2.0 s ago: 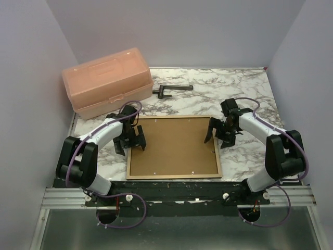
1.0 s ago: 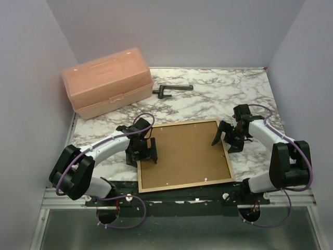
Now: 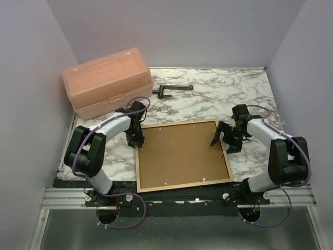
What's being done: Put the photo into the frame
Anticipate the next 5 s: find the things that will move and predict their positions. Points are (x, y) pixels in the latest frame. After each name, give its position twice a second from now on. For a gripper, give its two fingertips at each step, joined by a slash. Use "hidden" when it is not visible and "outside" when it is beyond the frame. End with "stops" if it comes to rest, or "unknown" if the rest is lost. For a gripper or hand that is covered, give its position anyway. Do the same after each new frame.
picture frame with sunset photo: (183, 155) (183, 155) (181, 156) (178, 154) (175, 140) (174, 136) (174, 136) (173, 134) (174, 127) (172, 124) (166, 123)
robot's left gripper: (136, 147)/(140, 146) (135, 147)/(139, 146) (128, 158)/(145, 153) (134, 163)/(149, 157) (132, 140)/(147, 135) (122, 140)/(140, 136) (129, 154)/(148, 153) (147, 140)/(165, 143) (159, 136)/(174, 148) (176, 146)/(185, 164) (174, 144)/(179, 152)
robot's right gripper: (211, 144)/(226, 152) (211, 144)/(226, 152) (211, 145)/(225, 154) (209, 148)/(223, 157) (204, 134)/(218, 143) (206, 138)/(221, 146) (210, 154)/(222, 160) (213, 159)/(217, 161) (215, 148)/(219, 150) (215, 142)/(218, 144) (214, 142)/(216, 143)

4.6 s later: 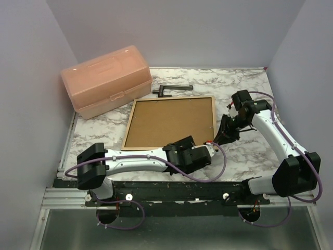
picture frame with sunset photo: (171, 123) (164, 123) (156, 125) (150, 132) (147, 137) (147, 142) (148, 143) (147, 143) (144, 138) (144, 133) (153, 132)
robot's left gripper: (176, 146)/(185, 163) (174, 144)/(177, 150) (166, 135)/(170, 140) (162, 130)/(166, 135) (158, 133)/(163, 139) (160, 138)/(164, 144) (163, 139)/(167, 144) (164, 139)/(167, 144) (158, 132)/(165, 141) (157, 112)/(175, 128) (156, 114)/(174, 125)
robot's right gripper: (214, 142)/(218, 144) (213, 142)/(213, 142) (205, 124)/(218, 131) (208, 105)/(221, 106) (212, 107)/(225, 97) (207, 129)/(213, 108) (204, 139)/(205, 118) (190, 138)/(189, 125) (189, 134)/(188, 128) (188, 122)/(188, 117) (195, 111)/(195, 109)

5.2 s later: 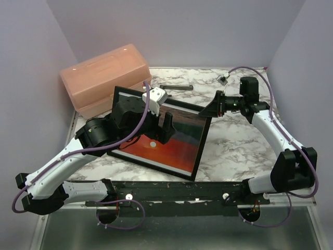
picture frame with sunset photo: (158, 133) (162, 138) (166, 142) (168, 144) (168, 144) (169, 143) (172, 146) (175, 146) (181, 144) (187, 144) (184, 140)
robot's left gripper: (158, 120)/(175, 130) (161, 137)/(176, 143) (152, 152)/(167, 153) (149, 159)/(163, 158) (138, 172)/(152, 164) (141, 167)/(153, 159) (143, 166)/(156, 158) (144, 165)/(158, 160) (146, 156)/(161, 153) (160, 134)/(175, 132) (148, 132)/(166, 133)
robot's right gripper: (198, 114)/(199, 113) (202, 122)/(204, 123) (206, 128)/(214, 131) (207, 123)/(220, 126) (204, 118)/(217, 122) (199, 120)/(211, 124) (203, 133)/(215, 138) (203, 143)/(216, 148) (205, 154)/(219, 159) (201, 175)/(216, 181) (193, 162)/(208, 167)

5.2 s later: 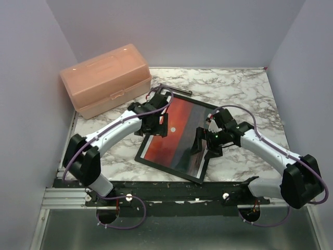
picture frame with sunset photo: (180, 136) (182, 137) (184, 139) (185, 140) (186, 144) (184, 148) (190, 143) (191, 139) (188, 139) (185, 140) (185, 140)
robot's left gripper: (143, 135)/(162, 136) (143, 167)/(160, 162) (151, 172)/(165, 164) (157, 170)/(170, 161) (151, 172)/(164, 162) (142, 163)/(157, 155) (145, 143)/(161, 137) (148, 132)/(163, 127) (142, 133)/(159, 129) (142, 132)/(159, 128) (145, 116)/(159, 111)
robot's right gripper: (190, 153)/(204, 158) (182, 118)/(197, 121) (193, 94)/(207, 98) (198, 99)/(211, 104) (206, 114)/(220, 119) (212, 128)/(226, 135) (219, 140)/(234, 148) (219, 144)/(235, 151) (217, 142)/(233, 150) (214, 140)/(229, 148) (214, 124)/(228, 132)

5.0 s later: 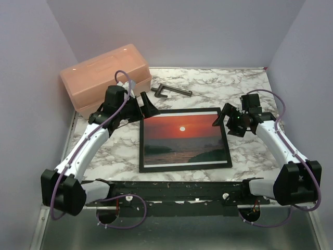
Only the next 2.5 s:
robot's left gripper: (145, 116)/(159, 111) (126, 116)/(141, 118) (108, 125)/(128, 125) (103, 125)/(122, 124) (98, 113)/(117, 110) (98, 113)/(117, 111)
robot's right gripper: (214, 124)/(228, 133) (220, 112)/(235, 119) (230, 128)/(245, 132) (231, 121)/(247, 125) (228, 114)/(245, 118) (228, 114)/(245, 117)

